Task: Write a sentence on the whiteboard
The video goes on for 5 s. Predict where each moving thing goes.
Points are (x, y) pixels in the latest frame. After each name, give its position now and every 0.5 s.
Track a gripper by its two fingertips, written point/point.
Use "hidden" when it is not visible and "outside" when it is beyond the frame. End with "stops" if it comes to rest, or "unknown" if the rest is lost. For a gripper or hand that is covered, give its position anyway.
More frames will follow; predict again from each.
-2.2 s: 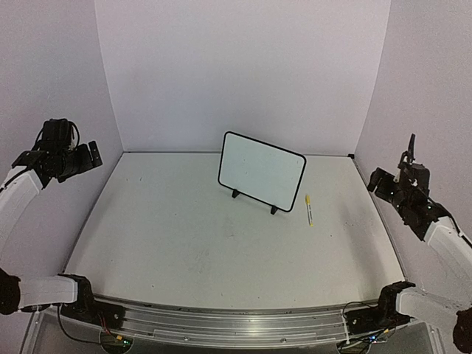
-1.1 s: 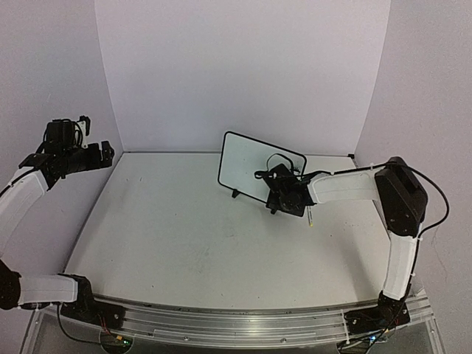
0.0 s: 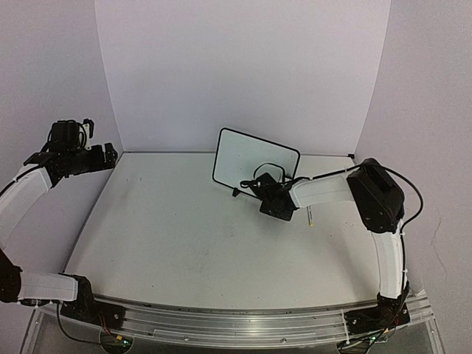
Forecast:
black-framed whiteboard: (256, 167) (256, 168) (257, 169) (252, 176) (237, 189) (221, 201) (221, 203) (221, 202) (221, 202) (227, 202) (235, 202)
left gripper: (117, 153)/(117, 156) (119, 154)/(119, 157) (121, 156)/(121, 158) (123, 158)/(123, 161) (125, 161)/(125, 164) (133, 184)/(133, 187) (143, 199)/(143, 202) (156, 205)/(157, 208) (168, 205)/(168, 209) (176, 207)/(177, 211) (184, 209)/(185, 212)
right gripper: (266, 199)/(262, 210) (265, 201)/(261, 211) (265, 204)/(261, 213) (263, 210)/(261, 219) (258, 221)/(257, 230) (247, 231)/(248, 242) (250, 234)/(252, 246) (272, 226)/(273, 240) (298, 211)/(296, 225) (306, 207)/(304, 222) (312, 204)/(309, 220)

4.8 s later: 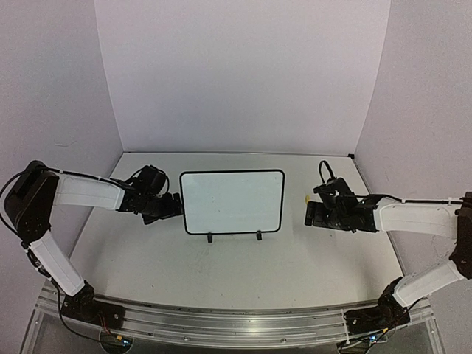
white marker: hidden (309, 211) (309, 211) (309, 211) (309, 211) (323, 180) (291, 159) (245, 199) (237, 205) stops
yellow marker cap: (308, 199) (308, 199) (308, 199) hidden hidden (322, 162) (280, 139) (228, 184) (218, 192) (221, 193) (222, 188)
left gripper: (181, 209)/(182, 213) (187, 208)/(187, 212) (159, 201)/(159, 204) (157, 201)/(157, 204) (156, 201)/(156, 204) (166, 180)/(166, 183) (194, 170)/(194, 173) (219, 177)/(206, 189) (220, 185)/(212, 194) (219, 188)/(216, 194) (221, 189)/(220, 194)
right gripper: (308, 206)/(305, 221) (317, 202)/(314, 218) (309, 200)/(309, 214) (306, 205)/(311, 214) (306, 209)/(310, 212) (322, 178)/(323, 183) (293, 167)/(293, 171) (251, 205)/(251, 209) (242, 209)/(243, 213) stops

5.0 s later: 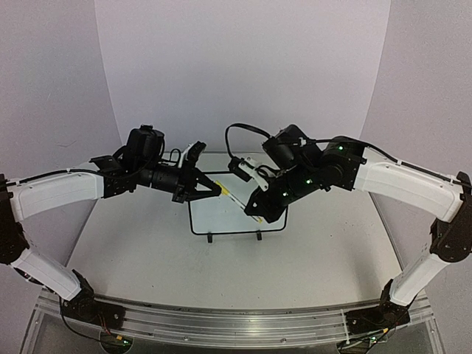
white marker: (240, 203) (233, 191) (228, 169) (227, 158) (226, 155) (228, 158) (227, 157) (226, 158) (226, 159) (226, 163) (231, 165)
yellow marker cap: (222, 188) (214, 178) (206, 160) (203, 150) (202, 148) (205, 150) (204, 148) (204, 150) (204, 152) (204, 158) (199, 158)
left gripper: (221, 189)/(220, 194) (215, 179)/(213, 184) (206, 161)/(206, 166) (204, 152)/(204, 158) (203, 150)/(204, 155) (206, 152)/(206, 158) (205, 151)/(206, 156) (205, 151)/(205, 159) (205, 151)/(205, 162) (206, 152)/(205, 163) (201, 151)/(199, 159)
right gripper: (245, 209)/(246, 214) (247, 193)/(247, 197) (250, 163)/(253, 171) (238, 147)/(245, 161) (228, 145)/(232, 159) (222, 145)/(225, 159) (221, 149)/(223, 157) (221, 152)/(222, 158) (221, 154)/(221, 159) (221, 159)/(221, 164) (224, 162)/(224, 166)

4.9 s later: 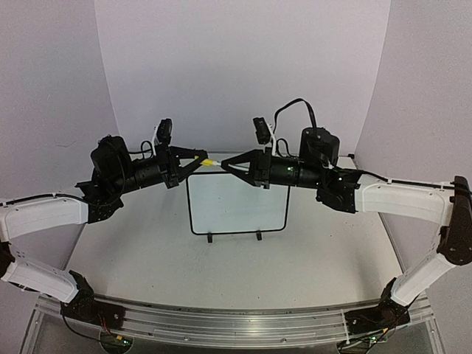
white marker: (227, 165) (241, 165) (256, 164) (264, 167) (265, 171) (264, 177) (262, 181) (252, 194) (243, 196) (236, 200) (231, 196)
yellow marker cap: (204, 161) (183, 151) (166, 168) (161, 218) (163, 236) (166, 240) (162, 247) stops
left gripper: (207, 153)/(205, 162) (185, 143)/(183, 152) (168, 161)/(166, 168) (163, 212)/(160, 218) (166, 231)/(162, 235) (170, 232)/(166, 235) (169, 215)/(163, 221) (181, 182)/(179, 186) (188, 189)/(186, 193) (191, 187)/(189, 191) (192, 184)/(190, 188)
right gripper: (221, 162)/(221, 167) (234, 161)/(234, 166) (249, 161)/(249, 165) (257, 163)/(257, 168) (258, 168)/(258, 173) (256, 173)/(256, 178) (255, 178)/(255, 182) (244, 191)/(244, 195) (235, 194)/(236, 198) (229, 198)/(229, 202) (224, 194)/(224, 198)

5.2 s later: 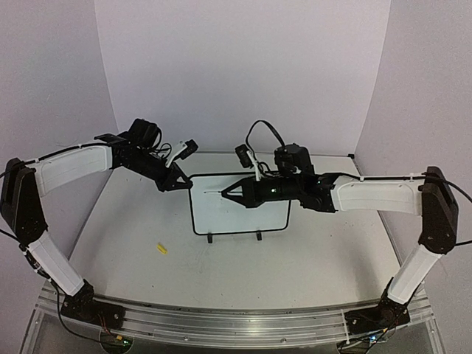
white marker: (229, 193) (221, 191) (218, 191) (217, 189) (217, 184) (216, 186) (217, 190) (219, 196) (224, 199) (227, 194) (226, 188)
right gripper: (221, 191)/(221, 195) (214, 189)/(214, 193) (210, 189)/(210, 193) (209, 187)/(209, 191) (208, 181)/(208, 185) (208, 183)/(208, 186) (209, 188)/(209, 191) (211, 194)/(211, 198) (216, 197)/(216, 202) (218, 192)/(218, 196) (218, 186)/(218, 190)

